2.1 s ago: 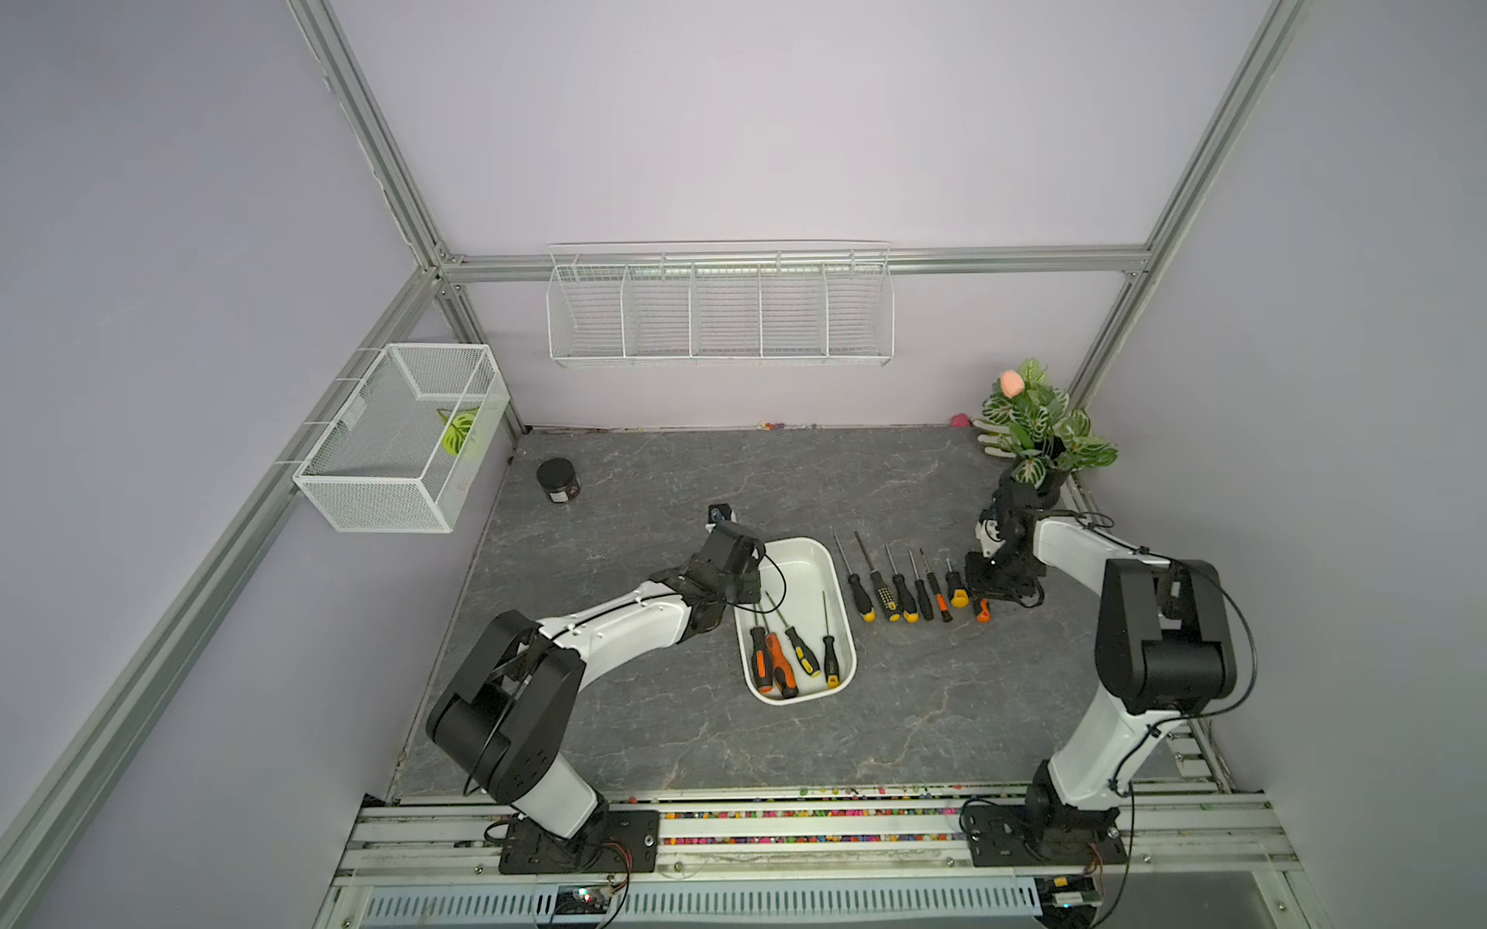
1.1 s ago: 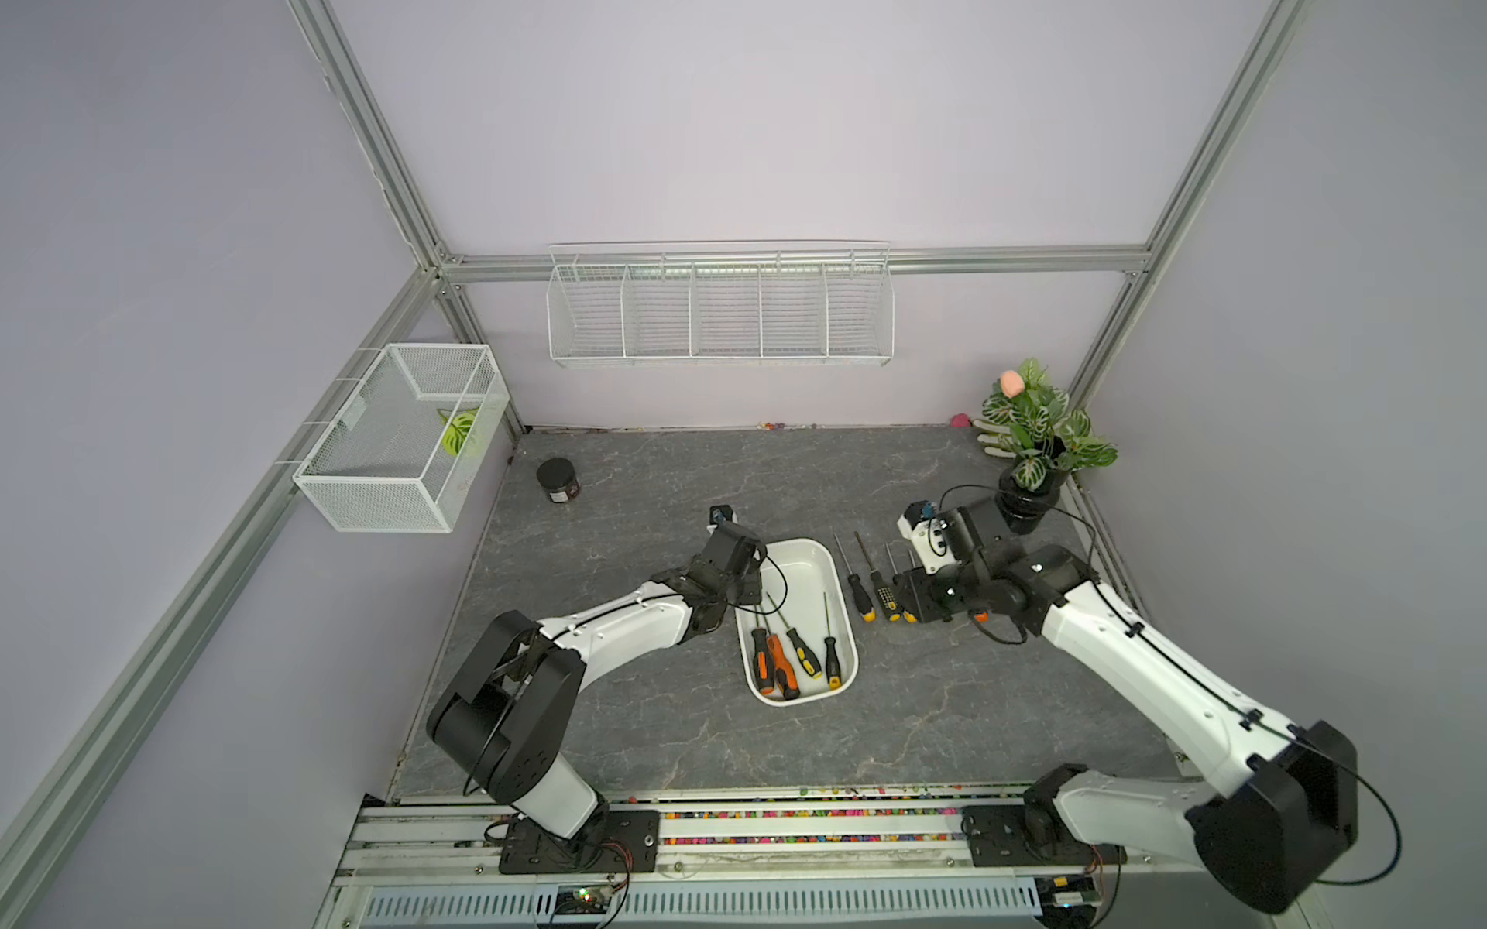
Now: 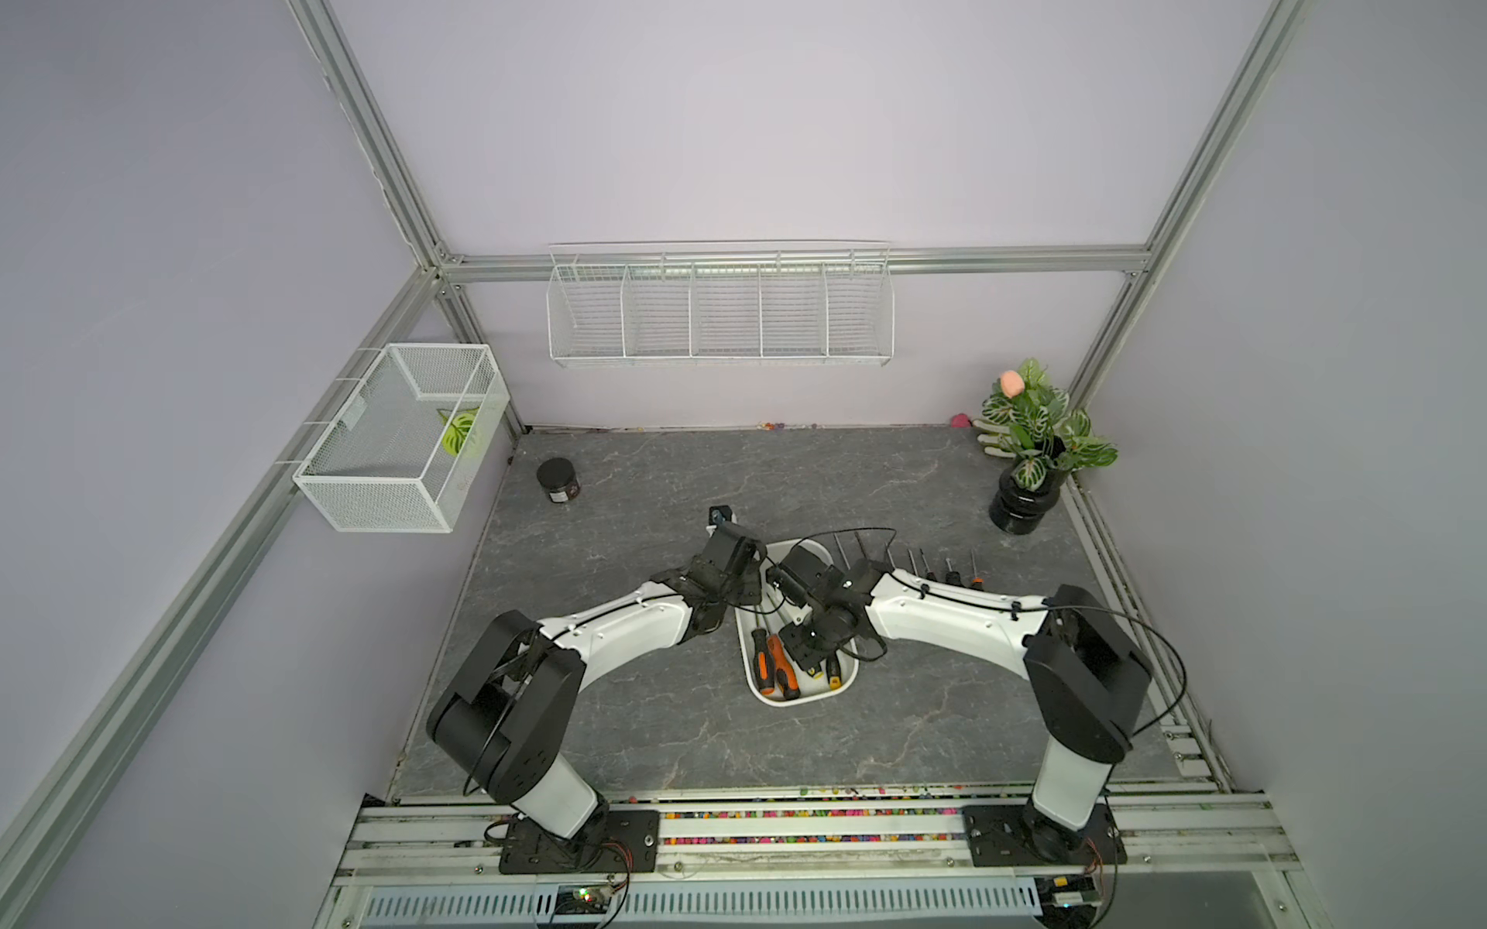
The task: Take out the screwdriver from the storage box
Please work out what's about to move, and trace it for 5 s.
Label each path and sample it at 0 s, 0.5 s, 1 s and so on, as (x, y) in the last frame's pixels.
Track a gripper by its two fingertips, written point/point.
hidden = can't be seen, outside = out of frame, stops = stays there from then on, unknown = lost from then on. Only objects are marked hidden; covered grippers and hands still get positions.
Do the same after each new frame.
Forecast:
small black and yellow screwdriver: (799, 646) (801, 644) (804, 641) (802, 625) (839, 606) (950, 592) (999, 590) (1009, 596) (1002, 594) stops
right gripper: (792, 657)/(808, 650) (796, 655)/(811, 647) (802, 653)/(813, 646) (802, 639)/(813, 632) (836, 618)/(848, 611) (946, 599)/(957, 597) (992, 595)/(1004, 595) (1002, 599)/(1014, 599) (995, 596)/(1007, 596) stops

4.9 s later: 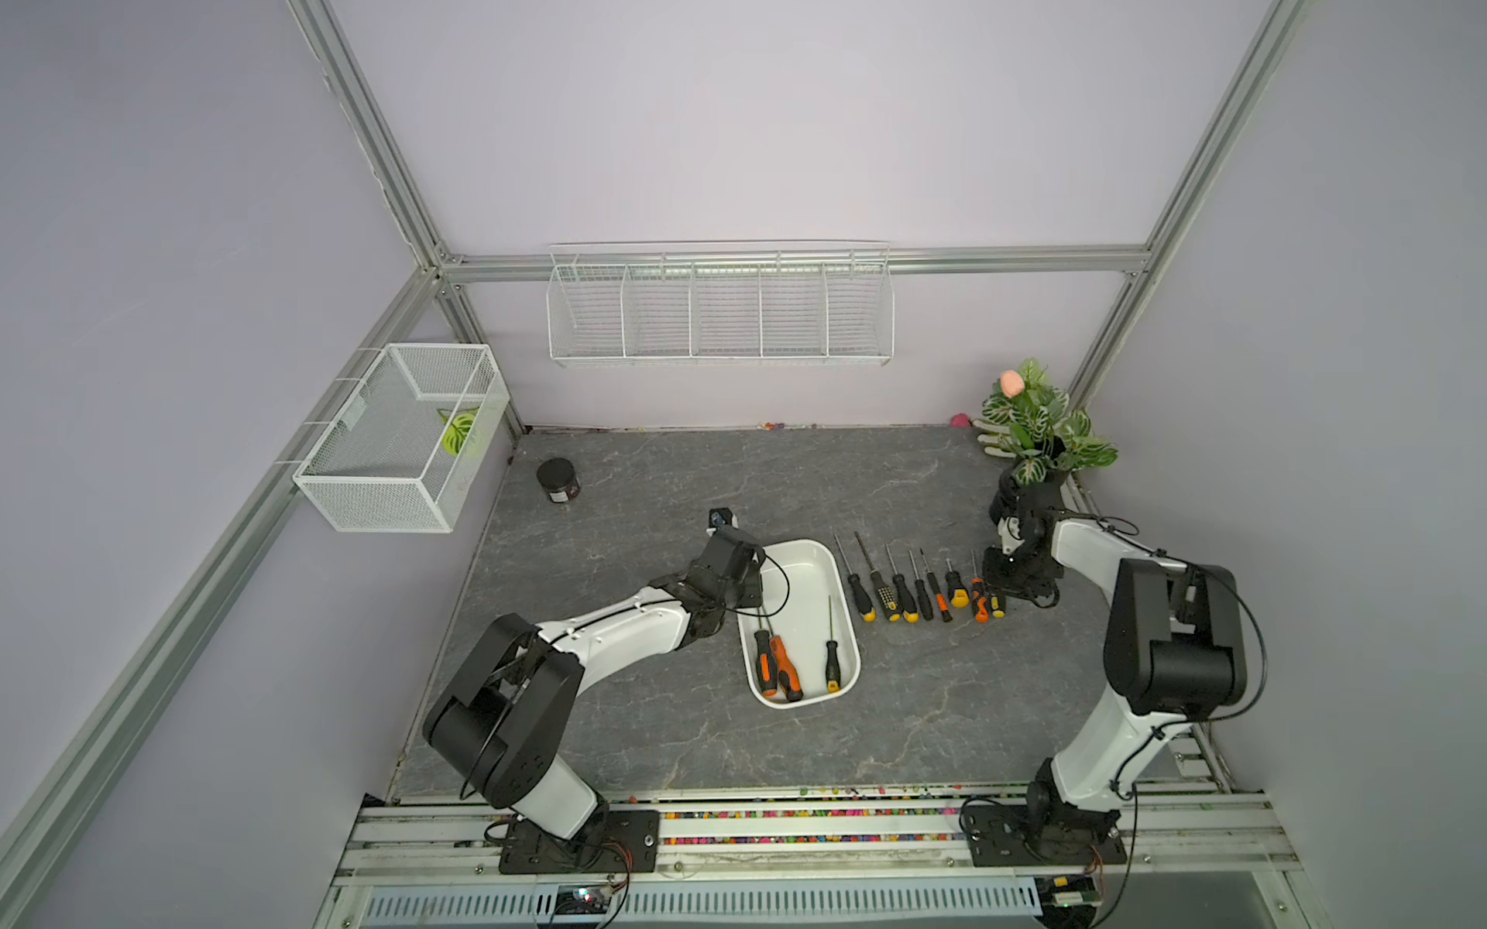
black screwdriver with yellow cap: (832, 657) (832, 657) (832, 657) (832, 657) (832, 657) (832, 657) (832, 656) (832, 655) (834, 651) (839, 634) (895, 593)
right gripper: (988, 595)/(1004, 595) (986, 583)/(1004, 583) (955, 581)/(973, 581) (896, 616)/(914, 613) (838, 654)/(857, 648) (818, 666)/(835, 659) (821, 660)/(837, 655) (825, 655)/(839, 650) (827, 651)/(839, 644) (832, 632)/(844, 626) (888, 592)/(902, 590)

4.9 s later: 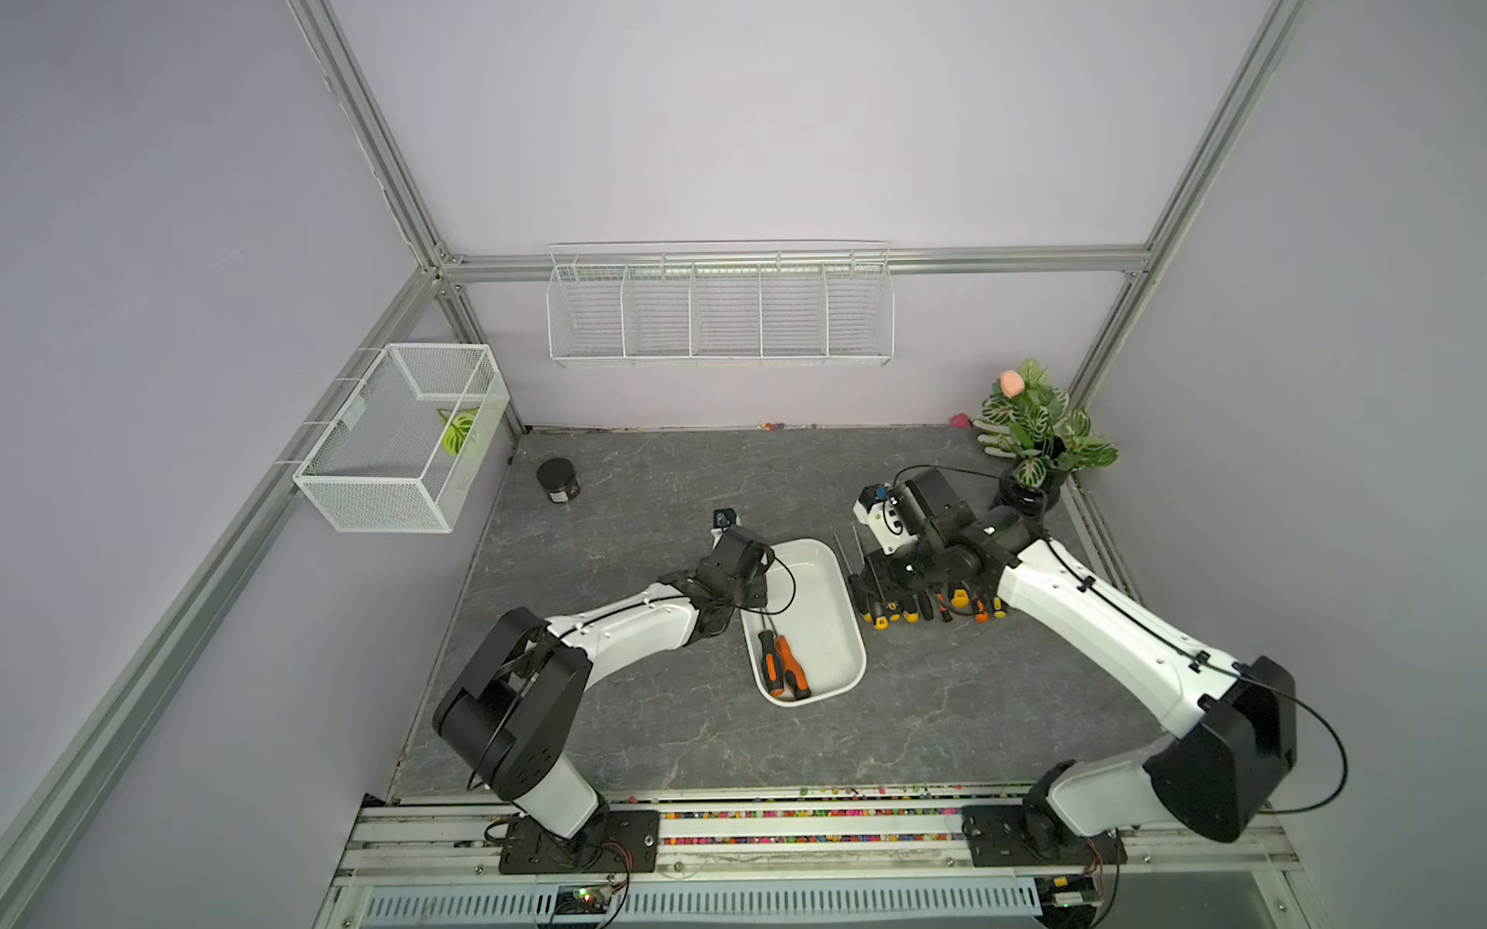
black screwdriver with yellow cap: (876, 595) (969, 585) (1010, 587) stops
right gripper: (869, 595)/(883, 592) (962, 583)/(976, 583) (1003, 583)/(1017, 583) (1018, 585)/(1032, 585) (1016, 581)/(1030, 581) (1013, 581)/(1027, 581) (1010, 585)/(1025, 585) (1009, 585)/(1027, 585) (1011, 583)/(1029, 583) (960, 600)/(979, 600) (867, 660)/(885, 654)

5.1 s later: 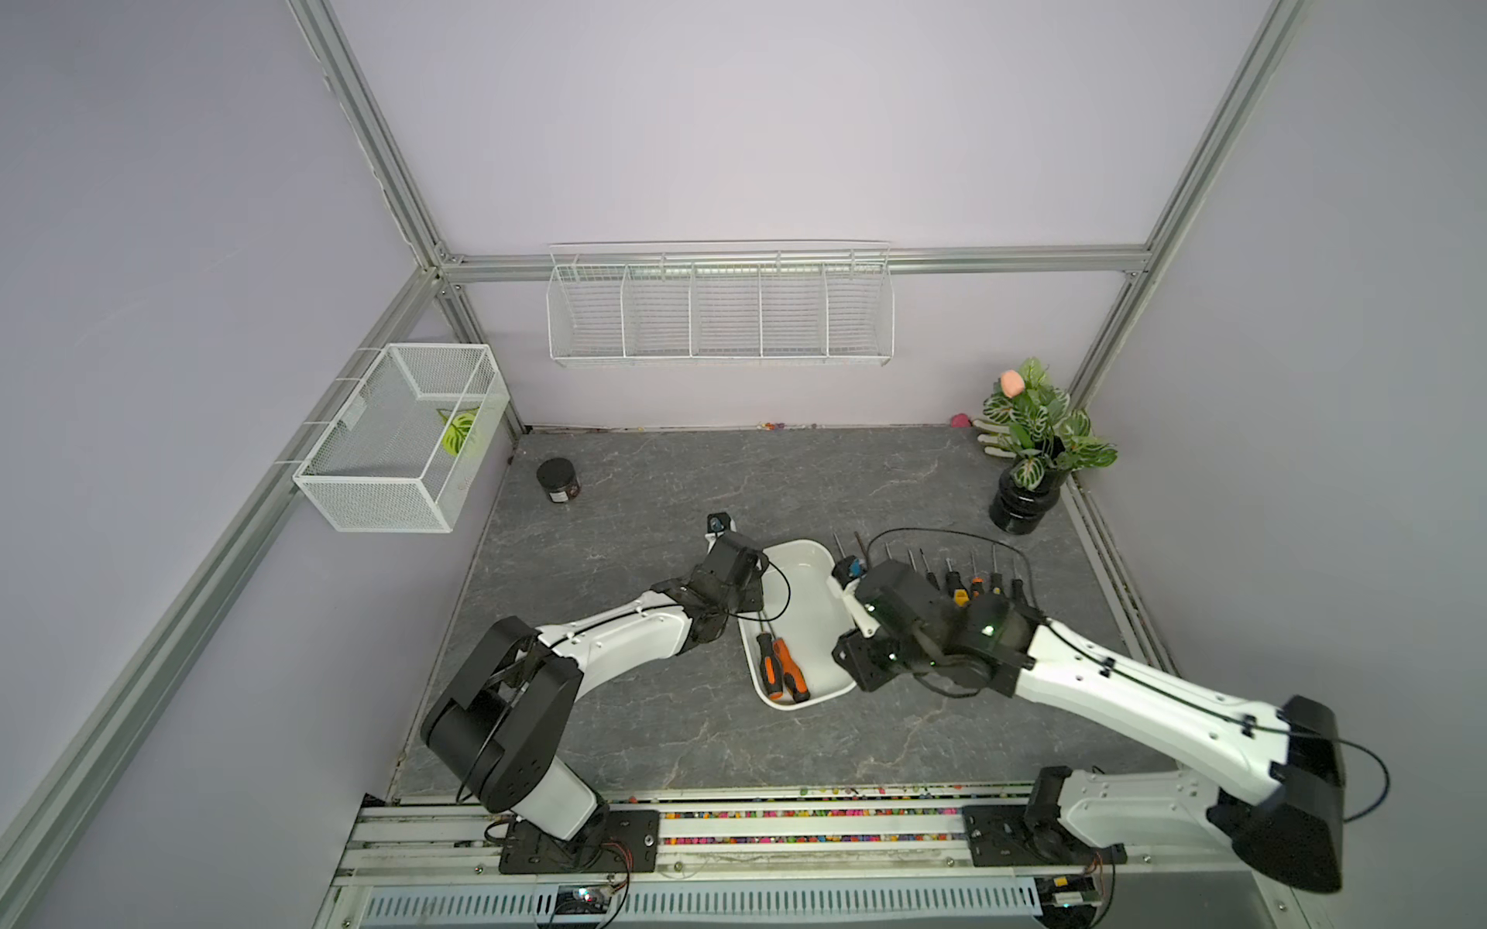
large orange screwdriver: (790, 662) (790, 662) (790, 662) (792, 662) (797, 660) (803, 656) (811, 651) (838, 635) (939, 606) (1011, 592) (1043, 583)
right gripper: (846, 674)/(864, 667) (793, 683)/(812, 676) (782, 675)/(800, 668) (785, 672)/(803, 665) (791, 669)/(809, 662) (798, 665)/(815, 658) (805, 659)/(821, 652) (832, 644)/(848, 638) (934, 615)/(950, 613) (1004, 597)/(1020, 597) (1034, 583)/(1050, 583)

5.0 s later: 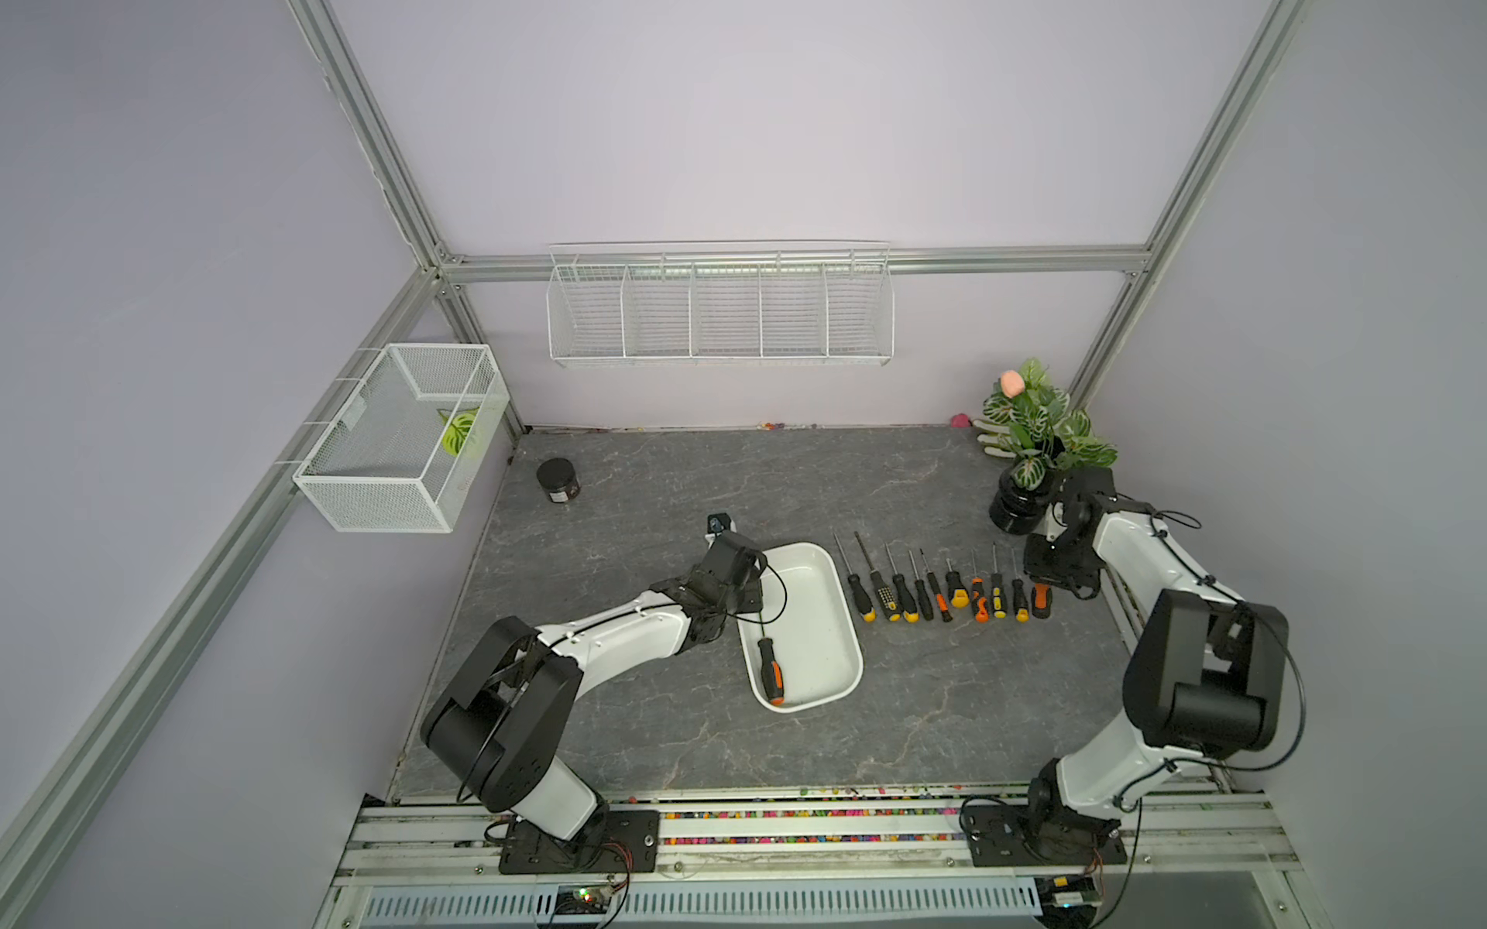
right gripper: (1034, 583)/(1050, 583) (1036, 586)/(1052, 586) (1035, 586)/(1052, 586) (1034, 587)/(1050, 587) (1032, 588)/(1052, 588) (1032, 588)/(1055, 588) (1034, 581)/(1057, 581) (997, 585)/(1020, 585) (911, 660)/(934, 655) (820, 683)/(841, 674) (781, 680)/(799, 673)

